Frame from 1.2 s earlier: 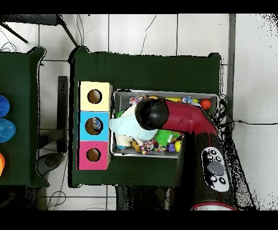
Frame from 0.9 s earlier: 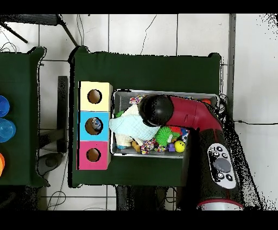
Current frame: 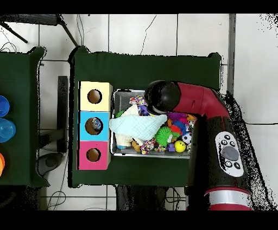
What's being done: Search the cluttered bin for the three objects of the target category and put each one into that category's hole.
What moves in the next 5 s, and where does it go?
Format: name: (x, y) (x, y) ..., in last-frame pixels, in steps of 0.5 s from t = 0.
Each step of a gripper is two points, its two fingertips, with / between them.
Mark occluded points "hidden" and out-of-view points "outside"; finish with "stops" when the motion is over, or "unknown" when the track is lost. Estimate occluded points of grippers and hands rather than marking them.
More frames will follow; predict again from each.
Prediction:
gripper: (156, 96)/(165, 97) (158, 90)/(168, 92) (170, 88)/(179, 90) (176, 89)/(185, 90) (175, 87)/(184, 88) (174, 85)/(183, 86) (180, 85)/(190, 85) (183, 83)/(192, 84) (183, 83)/(192, 83) (185, 84)/(195, 84) (191, 84)/(201, 85)

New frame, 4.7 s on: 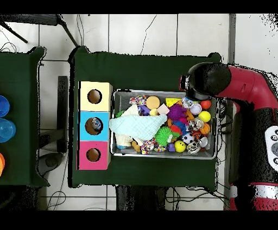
gripper: (188, 84)/(198, 85) (194, 82)/(204, 82) (195, 77)/(205, 77) (188, 78)/(198, 78) (182, 83)/(191, 83) (177, 87)/(186, 87) (177, 87)/(186, 88) (181, 85)/(190, 85) (185, 81)/(195, 82) (187, 80)/(196, 80) (186, 83)/(194, 83)

